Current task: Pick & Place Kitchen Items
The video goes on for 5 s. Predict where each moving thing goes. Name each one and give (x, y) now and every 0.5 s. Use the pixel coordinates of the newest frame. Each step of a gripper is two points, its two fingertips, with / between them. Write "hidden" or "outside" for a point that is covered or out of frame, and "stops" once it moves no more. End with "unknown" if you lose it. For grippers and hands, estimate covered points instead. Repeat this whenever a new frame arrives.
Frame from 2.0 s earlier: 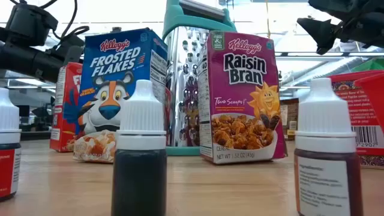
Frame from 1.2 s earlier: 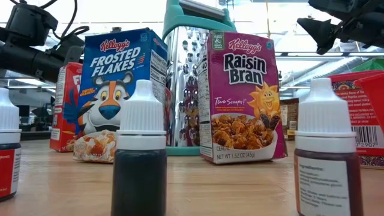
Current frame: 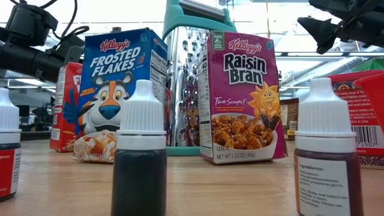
green snack packet: (373, 77) (373, 77) (373, 77) (373, 77) (373, 77) (373, 77) (373, 77) (374, 77) (375, 78) (377, 78) (362, 58)
robot's right gripper: (304, 13)/(295, 29) (303, 12)/(295, 28) outside/(299, 21) outside/(318, 26) outside outside outside/(373, 35) outside/(376, 68) outside/(380, 69) outside (374, 44)/(374, 44)

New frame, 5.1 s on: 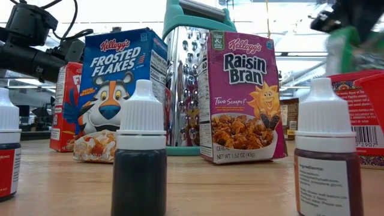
green snack packet: (358, 53) (269, 40) hidden hidden hidden hidden hidden hidden hidden hidden hidden
robot's left gripper: (121, 87)/(123, 80) (121, 87)/(123, 80) (122, 85)/(124, 77) (121, 85)/(124, 78) (121, 85)/(124, 78) (121, 86)/(124, 78) (121, 86)/(124, 78) (121, 86)/(124, 79) (121, 86)/(124, 78) (115, 80)/(120, 75) (100, 84)/(106, 82)
robot's right gripper: (355, 36)/(354, 36) (269, 30)/(269, 30) (232, 58)/(232, 58) (222, 74)/(222, 74) (217, 92)/(217, 92) (219, 93)/(219, 93) (220, 94)/(220, 94) (218, 93)/(219, 93) (217, 90)/(219, 91) (222, 78)/(224, 80) (221, 77)/(222, 78)

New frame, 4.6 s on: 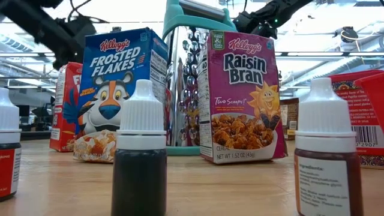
robot's left gripper: (109, 75)/(115, 71) (98, 90)/(104, 88) (105, 101)/(111, 100) (108, 106)/(114, 105) (109, 104)/(114, 104) (107, 97)/(113, 97) (100, 107)/(106, 107) (103, 106)/(108, 106) (104, 108)/(110, 108) (107, 115)/(112, 116) (115, 107)/(119, 107)
robot's right gripper: (223, 78)/(224, 79) (221, 77)/(223, 78) (221, 77)/(223, 78) (221, 77)/(223, 78) (221, 77)/(222, 78) (221, 77)/(222, 78) (221, 76)/(222, 78) (221, 76)/(222, 78) (220, 76)/(222, 78) (218, 75)/(220, 76) (217, 69)/(219, 71)

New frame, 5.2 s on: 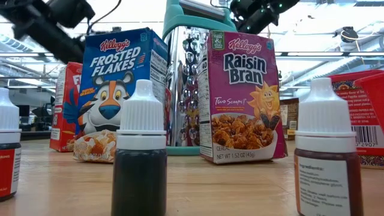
robot's left gripper: (124, 87)/(127, 86) (146, 42)/(149, 38) (169, 24)/(171, 20) (187, 13)/(190, 8) (192, 6)/(195, 1) (192, 5)/outside (180, 3)/outside (159, 14)/(163, 10) (160, 11)/(165, 4) (163, 16)/(168, 8) (163, 15)/(169, 6)
robot's right gripper: (215, 60)/(216, 62) (203, 24)/(199, 32) (196, 19)/(192, 27) (191, 15)/(187, 23) (188, 18)/(185, 26) (188, 18)/(186, 23) (192, 15)/(190, 20) outside outside outside outside

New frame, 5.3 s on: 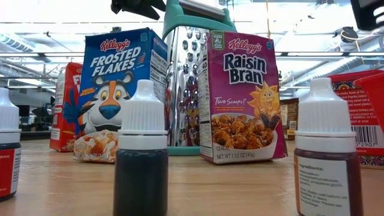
robot's left gripper: (163, 15)/(169, 6) (163, 15)/(169, 7) (163, 15)/(169, 7) (163, 16)/(169, 7) (163, 16)/(169, 7) (162, 9)/outside (161, 5)/outside stops
robot's right gripper: outside outside outside outside outside outside outside (320, 1)/(303, 19) (274, 73)/(279, 80) (271, 99)/(279, 102) (271, 109)/(281, 112)

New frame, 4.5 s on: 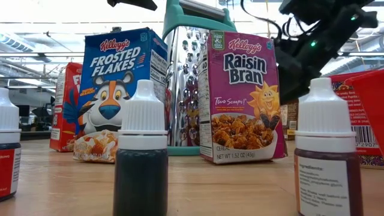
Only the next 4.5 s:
robot's left gripper: (160, 4)/outside (160, 4)/outside (160, 5)/outside (161, 7)/outside (162, 7)/outside (162, 8)/outside (162, 8)/outside (162, 8)/outside (164, 17)/(170, 9) (179, 29)/(187, 21)
robot's right gripper: (271, 99)/(279, 102) (271, 109)/(281, 112) (266, 121)/(277, 128) (264, 120)/(275, 129) (260, 115)/(270, 125) (260, 121)/(267, 128) (260, 125)/(261, 126) (256, 112)/(256, 113) (254, 72)/(254, 72) (249, 36)/(249, 36)

